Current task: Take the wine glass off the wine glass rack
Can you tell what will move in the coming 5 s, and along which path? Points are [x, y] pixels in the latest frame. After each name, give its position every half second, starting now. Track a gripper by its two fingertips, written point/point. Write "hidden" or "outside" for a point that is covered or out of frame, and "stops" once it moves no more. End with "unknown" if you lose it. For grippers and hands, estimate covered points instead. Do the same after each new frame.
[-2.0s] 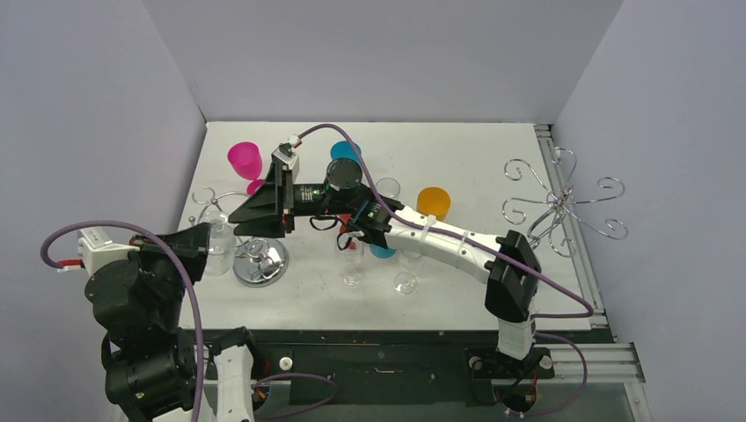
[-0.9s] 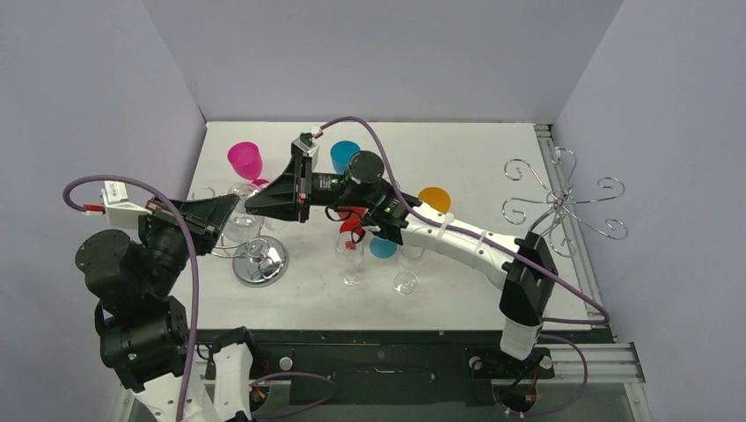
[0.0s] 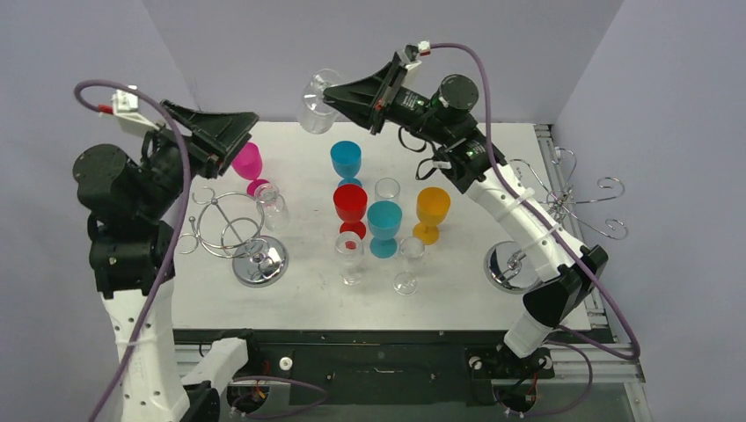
ribbed clear wine glass: [319, 101] [350, 74] [358, 69] [358, 71] [359, 74] [361, 79] [359, 87] [352, 103] [369, 140] [399, 211] [430, 259]
robot's left gripper: [248, 130]/[254, 113] [309, 115]/[314, 100] [339, 89]/[333, 85] [353, 85]/[347, 87] [356, 89]/[355, 89] [363, 93]/[363, 93] [354, 89]/[354, 89] [350, 103]/[350, 103] [370, 137]/[370, 136] [403, 217]/[404, 217] [438, 278]/[439, 279]
robot's right gripper: [323, 96]/[323, 97] [365, 62]/[365, 62] [375, 54]/[375, 54] [380, 56]/[380, 56] [400, 52]/[399, 53] [405, 57]/[402, 59] [402, 76]/[395, 95] [438, 107]/[442, 126] [502, 102]/[510, 119] [526, 97]/[542, 115] [549, 106]/[566, 125]

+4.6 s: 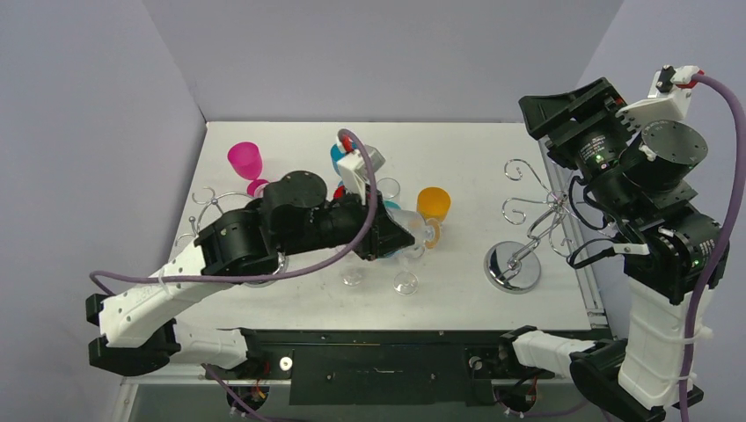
ribbed clear wine glass: [407, 232] [438, 268] hidden hidden [450, 301] stops
robot's left gripper: [413, 237]/[414, 238] [444, 287]/[445, 288] [463, 306]/[464, 307] [458, 307]/[458, 308] [455, 311]/[456, 312] [458, 301]/[466, 311] [455, 287]/[468, 302] [385, 218]/[409, 226] [254, 175]/[280, 167] [233, 179]/[259, 169] [232, 184]/[258, 176]
robot's right gripper: [526, 99]/[543, 117] [560, 111]/[576, 131] [572, 122]/[595, 146] [576, 125]/[601, 151] [575, 125]/[600, 151] [569, 129]/[594, 154] [562, 131]/[587, 154] [519, 128]/[542, 148] [379, 151]/[402, 163] [284, 185]/[303, 194] [266, 195]/[280, 202]

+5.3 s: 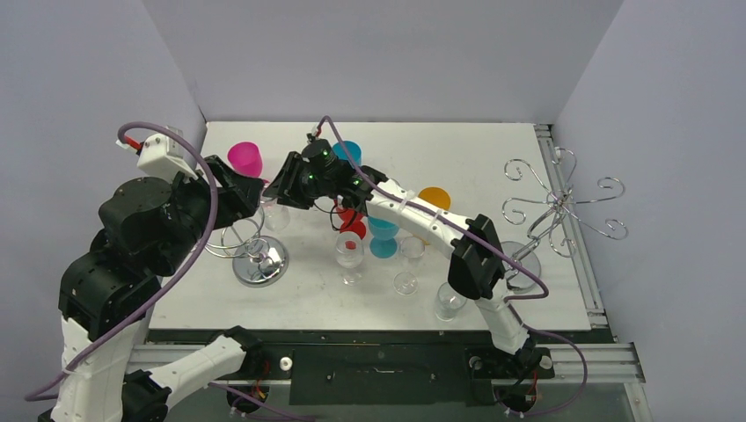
smooth clear wine glass: [273, 207] [274, 208] [275, 208] [276, 209] [277, 208] [280, 208] [280, 205] [284, 195] [293, 173] [322, 125] [352, 87]
robot's left gripper: [234, 186]/[261, 179] [233, 187]/[260, 180] [237, 190]/[264, 183] [240, 193]/[268, 186] [243, 194]/[271, 187] [244, 194]/[272, 188] [244, 195]/[271, 188] [244, 194]/[271, 187] [248, 188]/[275, 180] [269, 147]/[295, 134] [295, 111]/[300, 100]
robot's right gripper: [265, 196]/[275, 201] [269, 195]/[271, 196] [270, 195]/[272, 195] [273, 195]/[274, 196] [273, 196]/[276, 198] [275, 194]/[276, 195] [273, 192]/[273, 192] [281, 182]/[281, 182] [288, 165]/[288, 165] [328, 109]/[328, 109] [371, 67]/[371, 67]

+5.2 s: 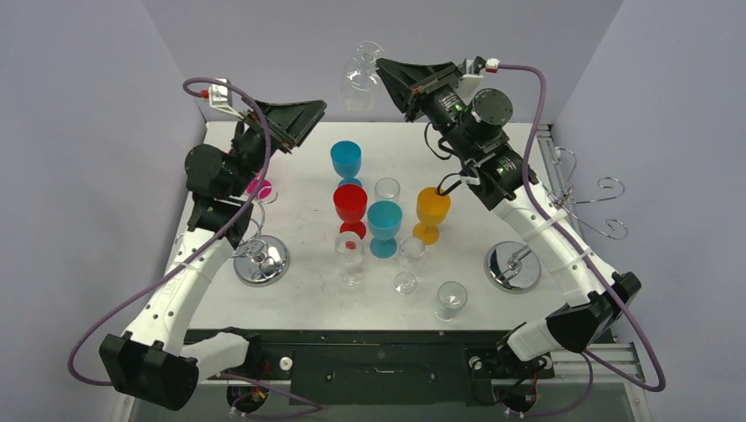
smooth clear wine glass: [361, 78] [367, 83] [369, 84] [371, 86] [368, 89] [348, 105] [316, 127] [308, 159] [310, 191] [312, 198] [312, 204]
robot's left gripper: [320, 110]/[322, 102] [351, 112]/[350, 104] [358, 105]/[352, 103] [360, 107]/[358, 107] [359, 107]/[359, 107] [337, 103]/[337, 103] [310, 105]/[310, 105] [321, 162]/[321, 162] [321, 177]/[321, 177] [320, 186]/[320, 186] [320, 192]/[322, 191]
robot's right gripper: [378, 64]/[378, 64] [385, 67]/[385, 67] [395, 67]/[395, 67] [406, 67]/[406, 67] [406, 75]/[406, 75] [391, 106]/[390, 109] [405, 108]/[410, 121] [420, 119]/[430, 131] [433, 125]/[445, 137] [435, 129]/[448, 141] [434, 134]/[446, 146]

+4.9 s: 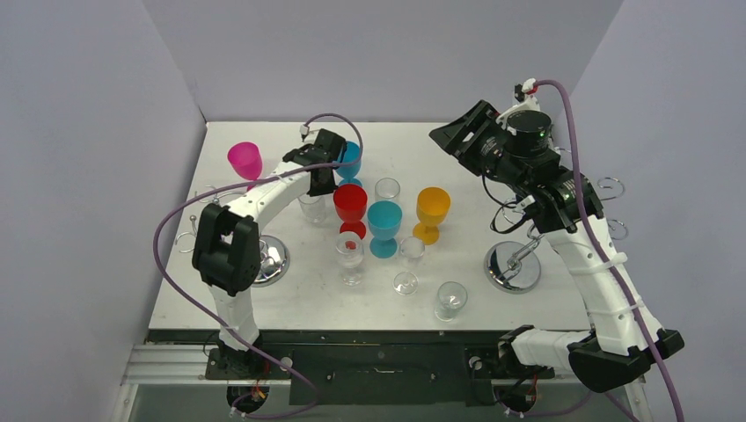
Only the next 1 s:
robot's left gripper: [320, 192]/[321, 192] [309, 182]/[328, 178] [318, 140]/[357, 136]

